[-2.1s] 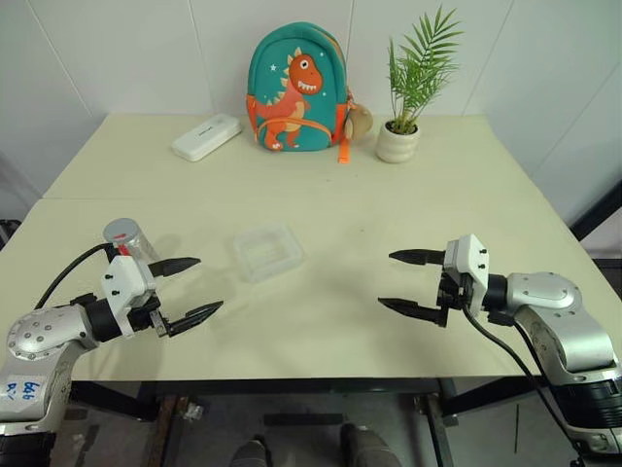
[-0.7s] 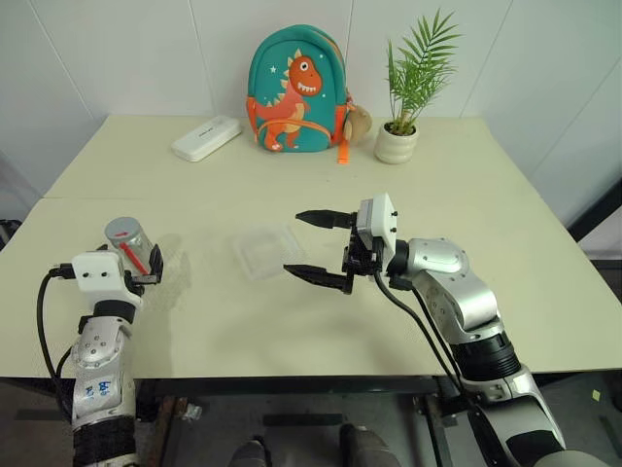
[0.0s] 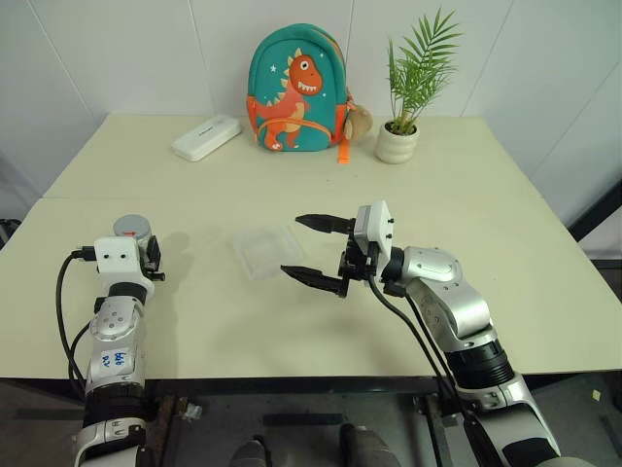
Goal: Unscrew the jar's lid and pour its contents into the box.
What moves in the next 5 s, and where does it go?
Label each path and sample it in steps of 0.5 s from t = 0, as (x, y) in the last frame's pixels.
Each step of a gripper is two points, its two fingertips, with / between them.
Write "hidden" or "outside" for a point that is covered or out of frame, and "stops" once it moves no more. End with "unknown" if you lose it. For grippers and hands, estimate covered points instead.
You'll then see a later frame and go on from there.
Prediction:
silver jar with red stripe: (142, 253) (185, 252) (232, 254) (261, 258) (269, 273) (275, 275) (270, 262) (275, 255) (277, 256) (274, 265) (274, 265)
grey lid with red arrow: (132, 228) (176, 227) (225, 228) (256, 231) (266, 245) (273, 246) (266, 233) (270, 224) (273, 225) (270, 235) (270, 235)
left gripper: (120, 236)/(155, 234) (168, 237)/(200, 242) (223, 238)/(249, 253) (258, 241)/(280, 262) (274, 253)/(291, 277) (282, 256)/(297, 282) (275, 245)/(292, 269) (278, 237)/(297, 259) (280, 238)/(300, 259) (280, 246)/(296, 270) (280, 246)/(296, 270)
right gripper: (294, 219)/(280, 267) (281, 215)/(265, 259) (265, 210)/(247, 250) (251, 215)/(238, 247) (257, 230)/(252, 264) (262, 228)/(266, 268) (267, 208)/(267, 257) (252, 199)/(243, 246) (271, 190)/(260, 234) (324, 169)/(309, 206) (258, 199)/(248, 246)

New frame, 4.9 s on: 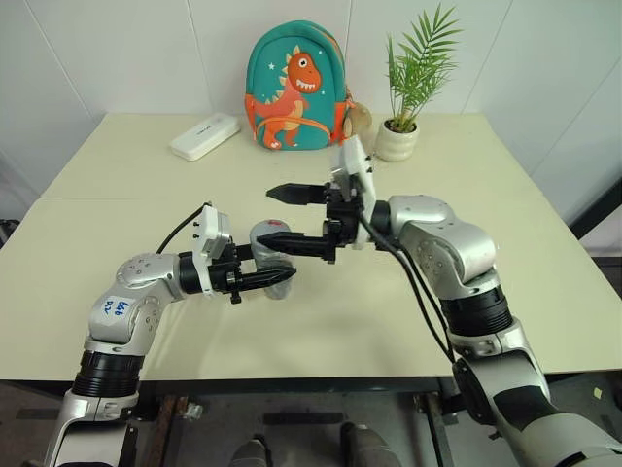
silver jar with red stripe: (274, 265) (274, 263) (273, 261) (273, 265) (272, 267) (271, 268) (268, 268) (261, 262) (235, 209) (194, 184) (226, 173)
grey lid with red arrow: (270, 235) (270, 234) (270, 232) (270, 235) (269, 237) (289, 232) (337, 215) (371, 247) (361, 268) (366, 270) (368, 270)
left gripper: (280, 246)/(296, 270) (279, 245)/(296, 268) (279, 243)/(295, 266) (279, 246)/(295, 270) (278, 249)/(295, 273) (277, 251)/(293, 275) (275, 253)/(291, 276) (268, 247)/(285, 270) (240, 197)/(259, 214) (196, 171)/(219, 192) (233, 168)/(248, 170)
right gripper: (265, 194)/(256, 238) (267, 201)/(257, 247) (278, 203)/(268, 247) (276, 209)/(267, 251) (266, 210)/(256, 253) (281, 212)/(273, 242) (335, 201)/(322, 220) (373, 234)/(357, 249) (363, 207)/(339, 235) (314, 213)/(295, 250) (319, 217)/(300, 252)

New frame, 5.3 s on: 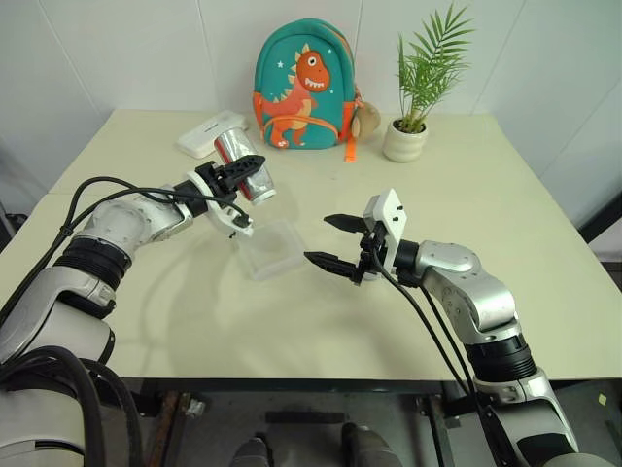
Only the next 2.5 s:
silver jar with red stripe: (245, 166) (250, 164) (195, 175) (137, 216) (133, 230) (127, 242)
left gripper: (255, 165)/(265, 158) (260, 165)/(272, 159) (202, 179)/(197, 157) (121, 214)/(155, 209) (117, 229)/(156, 229) (109, 251)/(151, 256)
right gripper: (323, 219)/(303, 254) (320, 223)/(299, 256) (319, 225)/(299, 257) (323, 223)/(304, 260) (321, 227)/(303, 265) (322, 232)/(305, 270)

